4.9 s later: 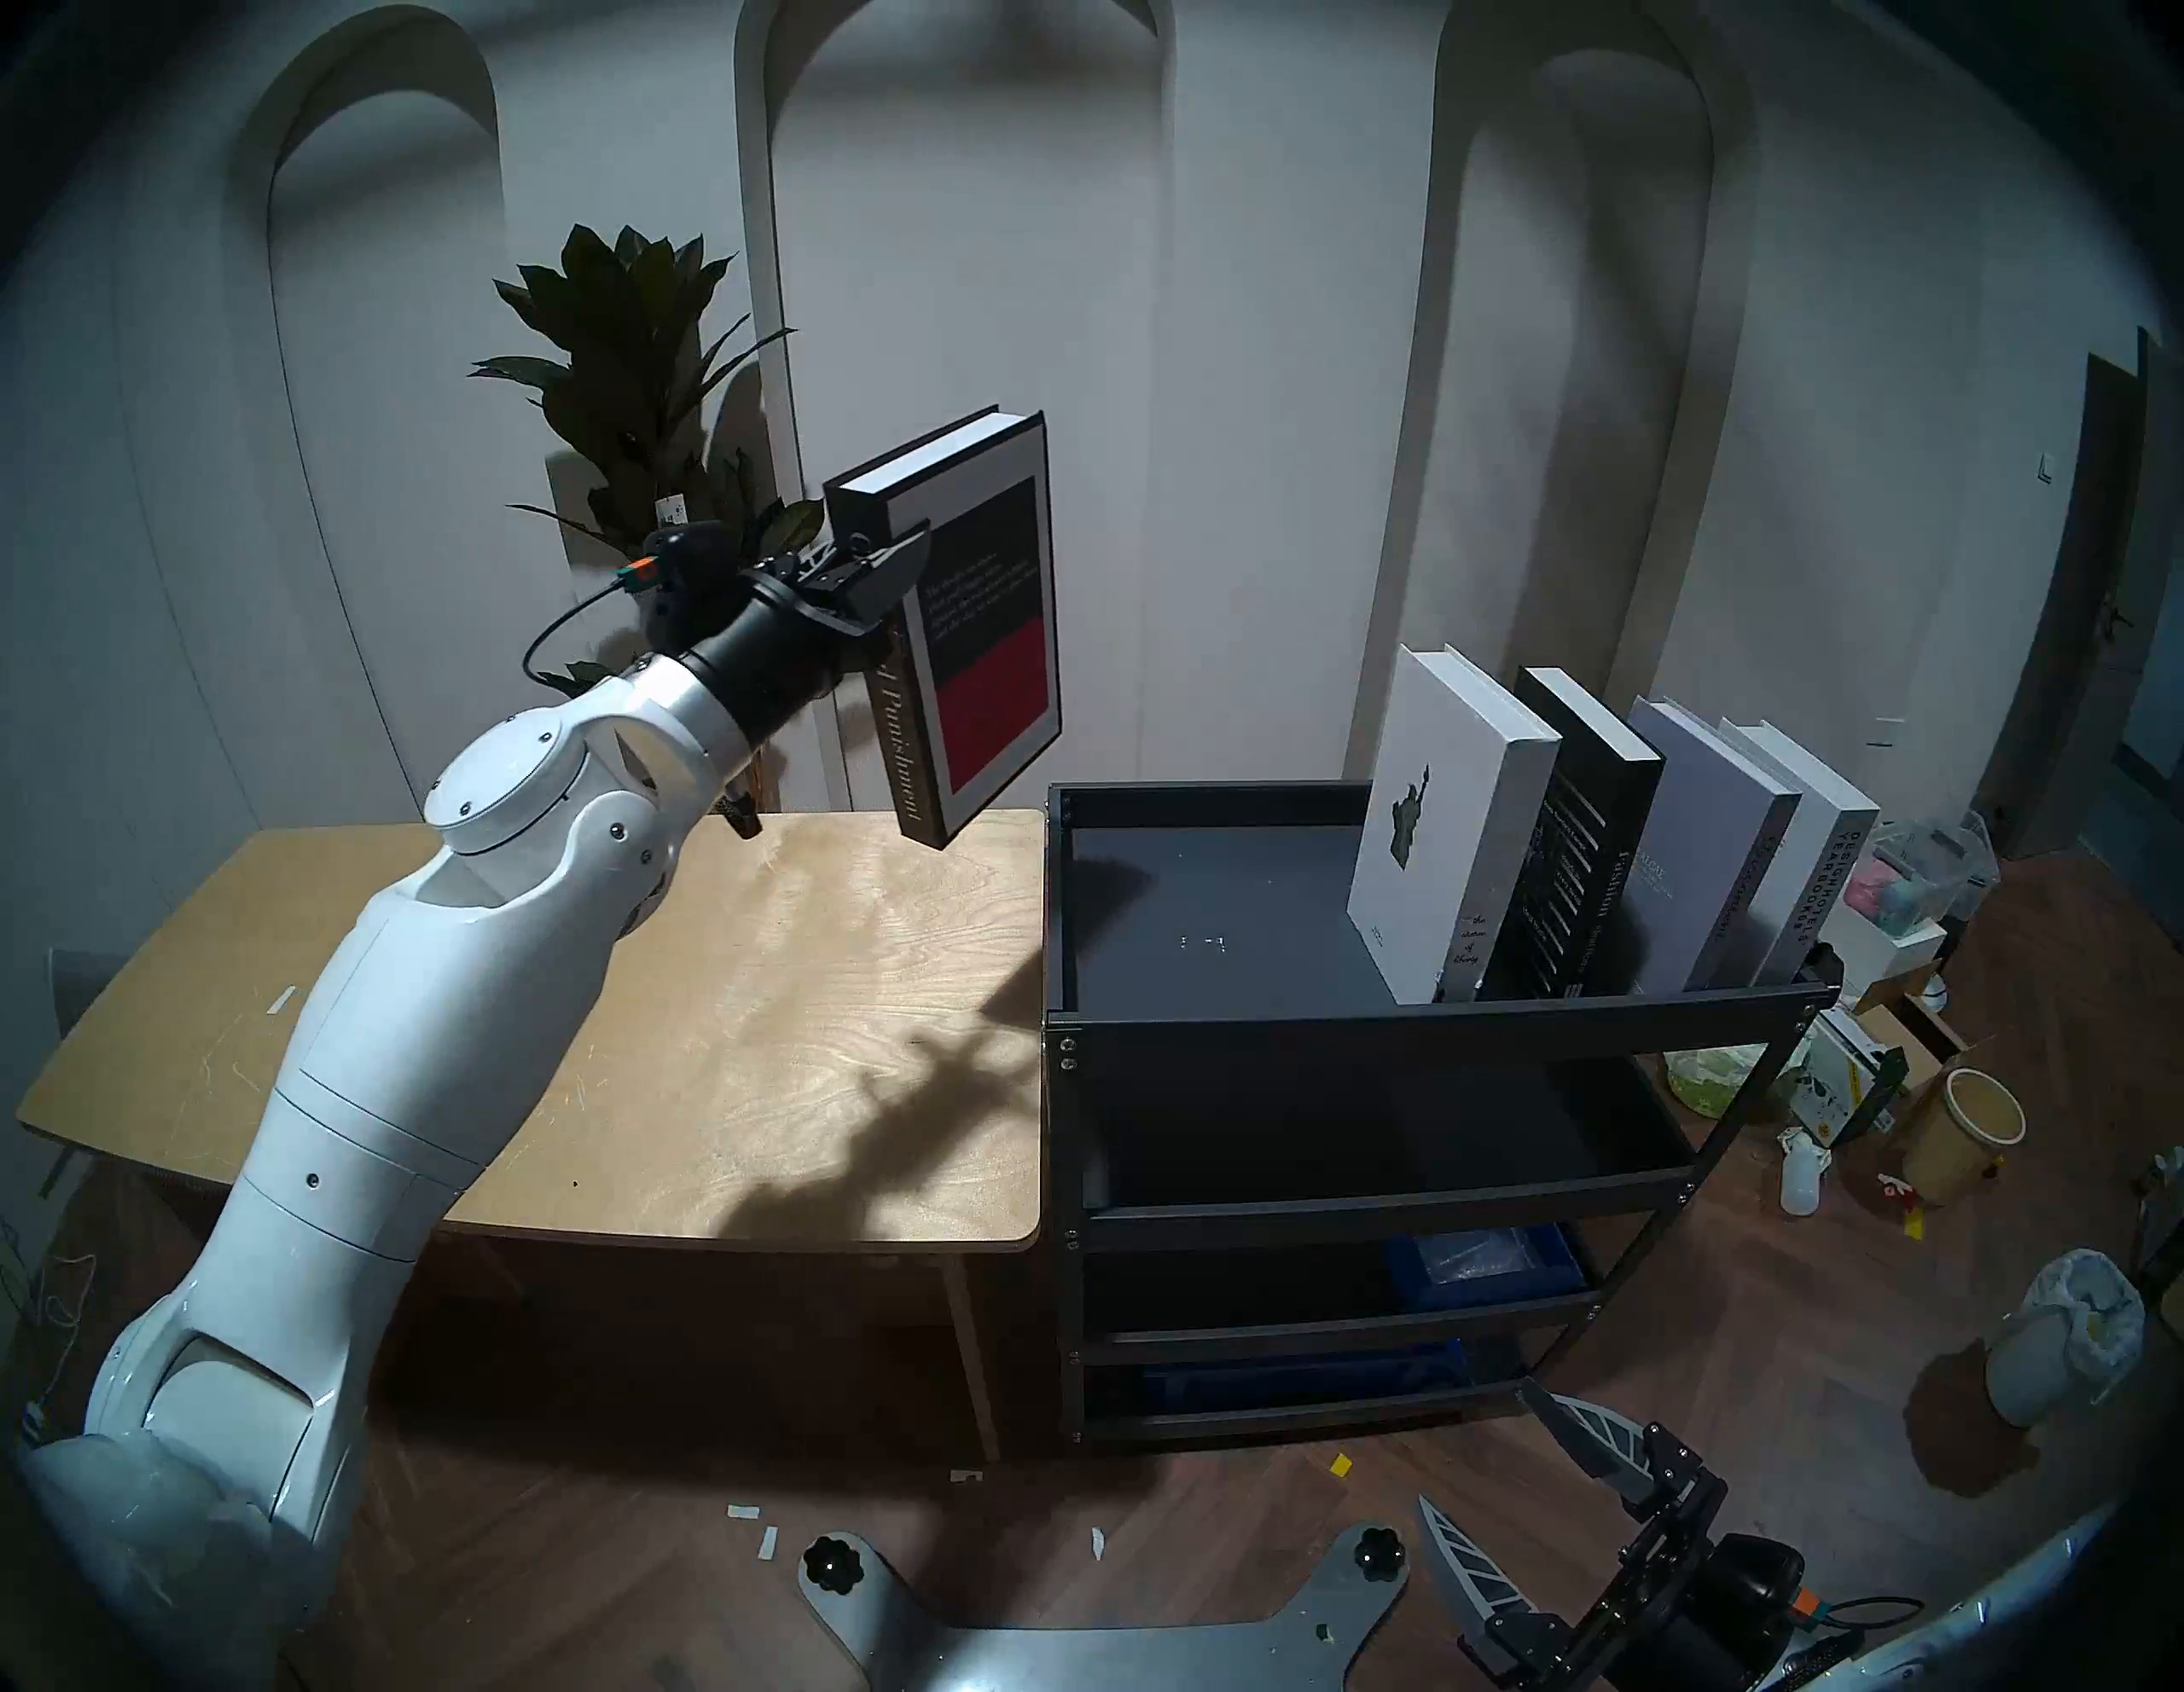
black and red book: (952, 624) (988, 637) (1023, 649) (1074, 695) (1118, 717) (1136, 728) (1143, 739) (1140, 754) (1161, 768) (1199, 755) (1201, 706)
robot's left gripper: (880, 529)/(911, 531) (1008, 537)/(1041, 534) (980, 535)/(1015, 527) (1017, 575)/(1054, 565) (1081, 597)/(1119, 585) (1091, 571)/(1129, 556) (1119, 628)/(1155, 613) (1083, 654)/(1118, 637) (1134, 726)/(1172, 716) (1219, 744)/(1259, 745) (1181, 650)/(1219, 652)
robot's right gripper: (1516, 1398)/(1427, 1499) (1529, 1397)/(1442, 1497) (1550, 1388)/(1464, 1487) (1578, 1388)/(1495, 1485) (1623, 1393)/(1543, 1484) (1675, 1358)/(1596, 1443) (1740, 1335)/(1660, 1412) (1771, 1313)/(1688, 1381) (1780, 1308)/(1694, 1371) stops

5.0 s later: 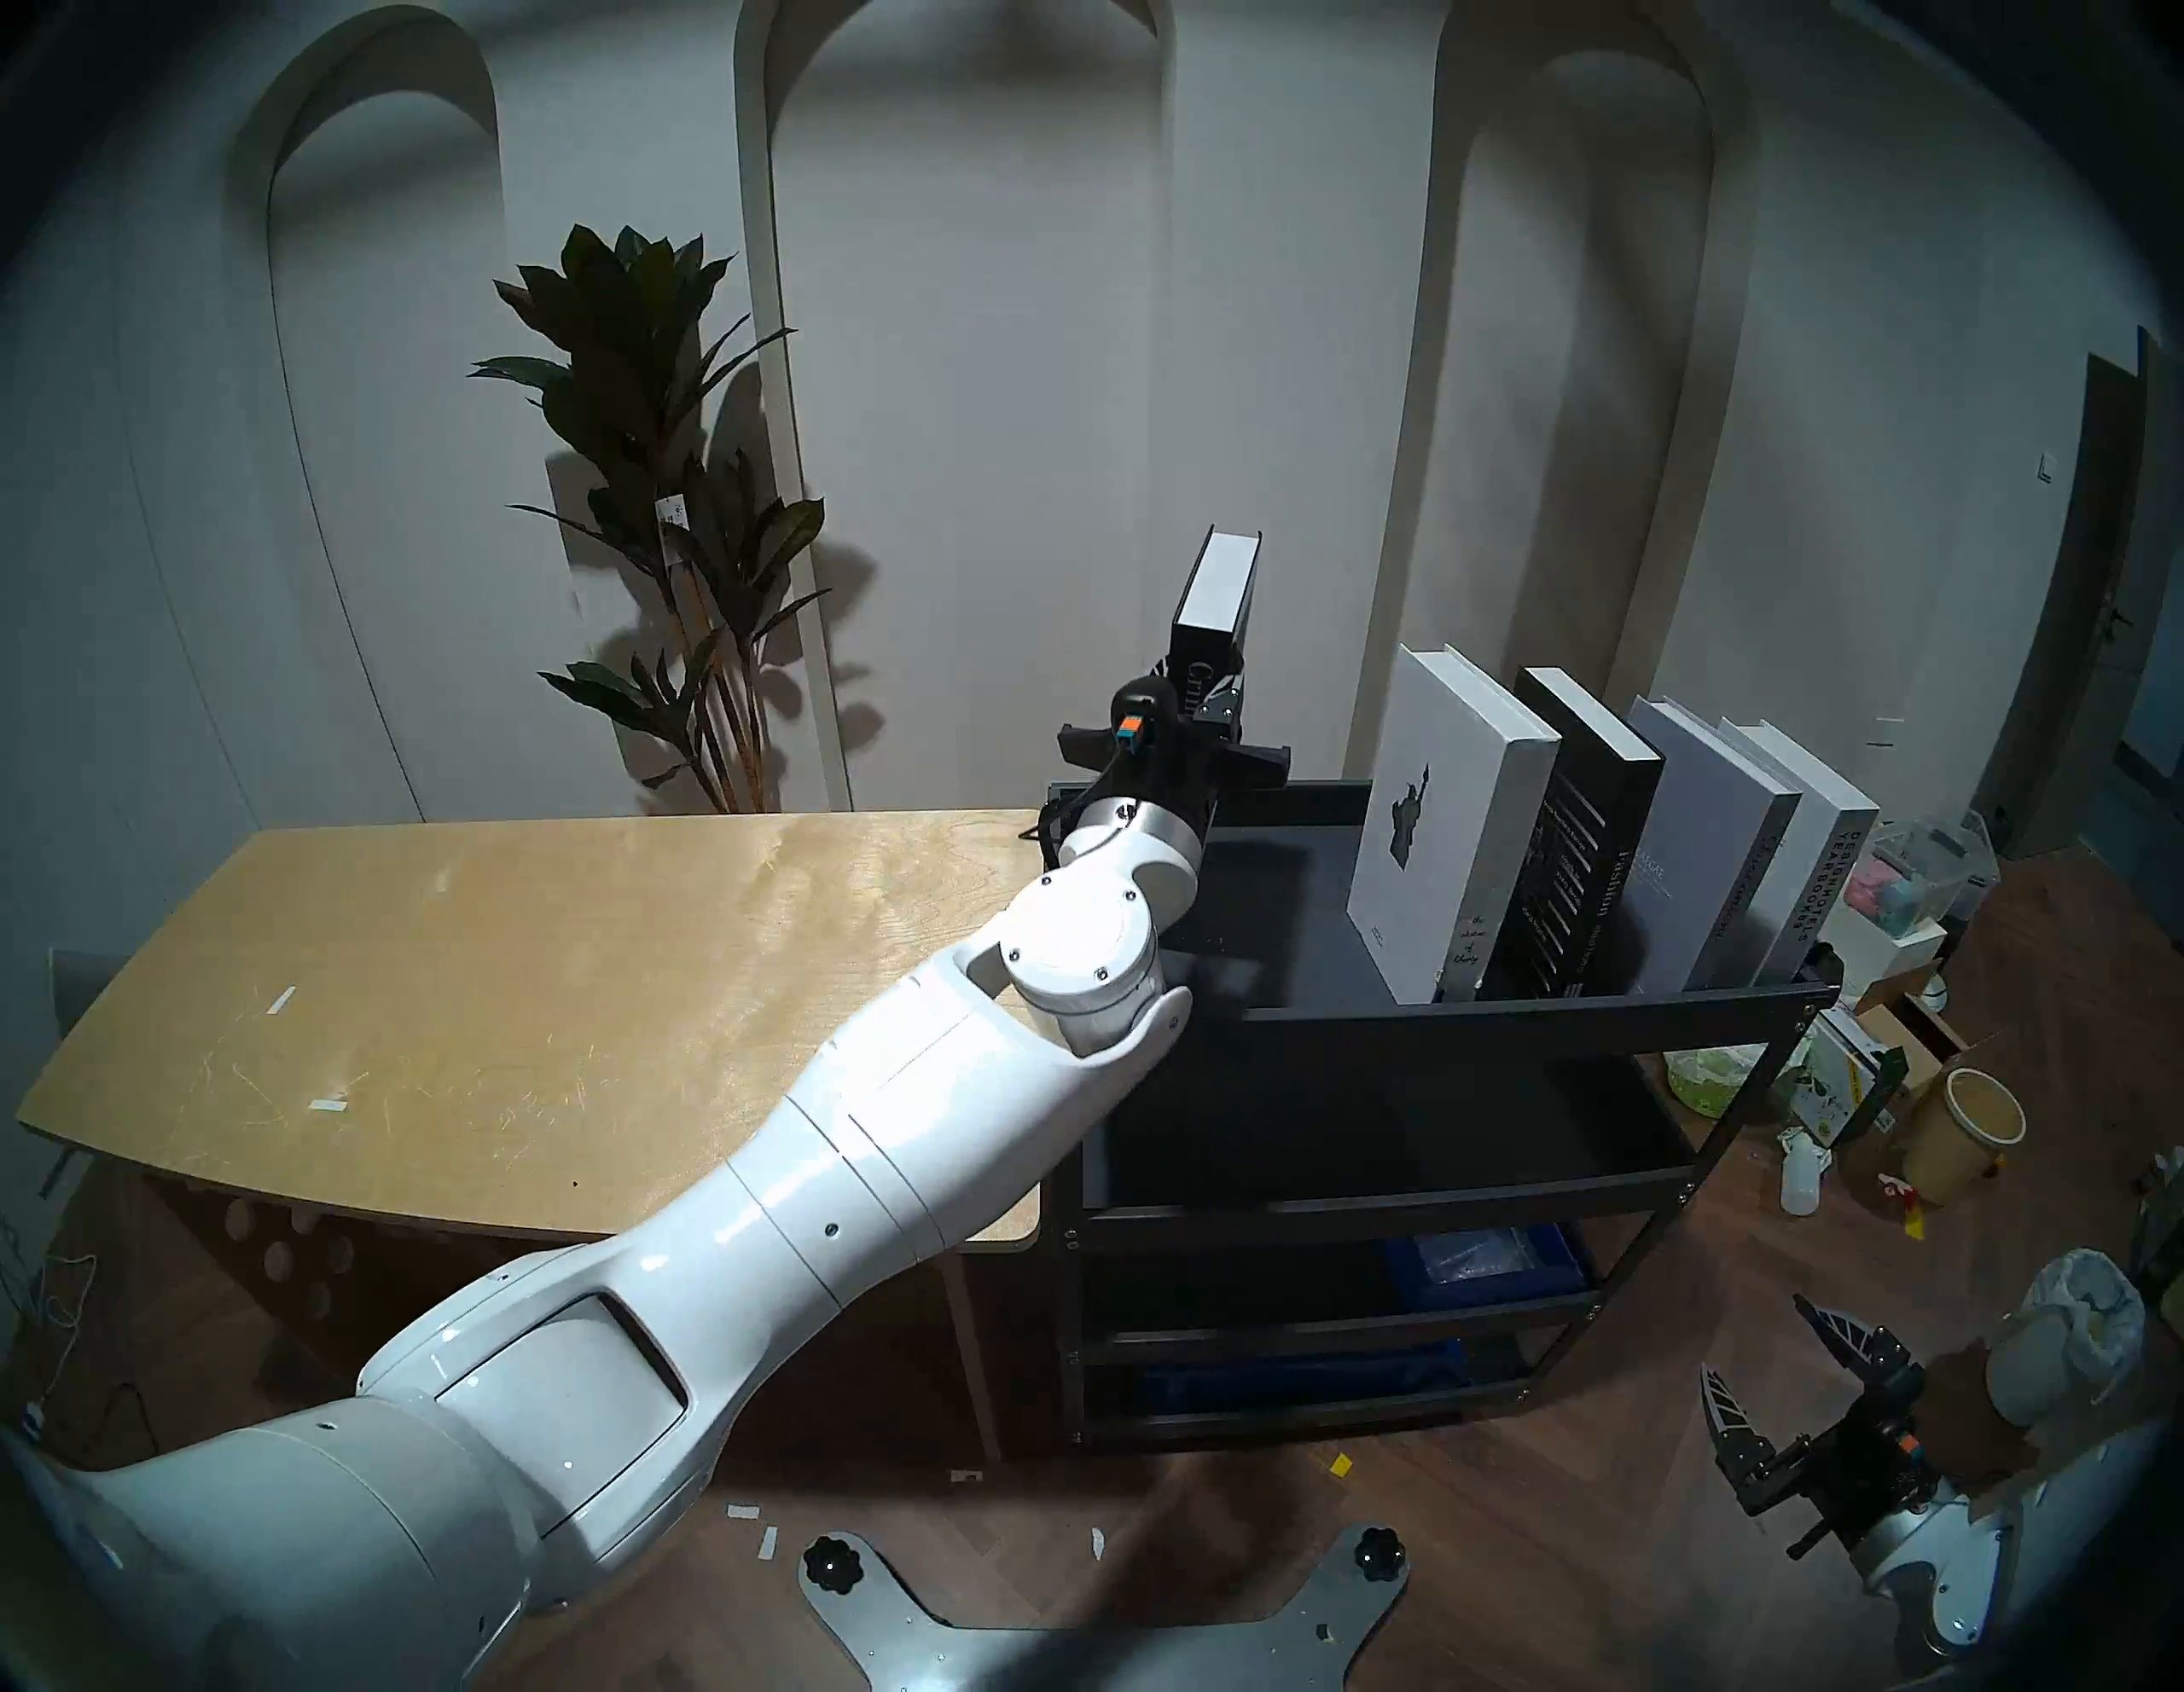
black and red book: (1201, 706) (1214, 715) (1226, 724) (1239, 733) (1226, 747) (1219, 760) (1240, 775) (1261, 789) stops
robot's left gripper: (1181, 650)/(1219, 652) (1204, 644)/(1240, 646) (1203, 562)/(1241, 557) (1218, 645)/(1256, 642) (1203, 671)/(1241, 670) (1187, 686)/(1225, 683) (1190, 693)/(1228, 688) (1205, 739)/(1282, 731) (1200, 731)/(1314, 721) (1246, 636)/(1375, 621) (1225, 496)/(1377, 489)

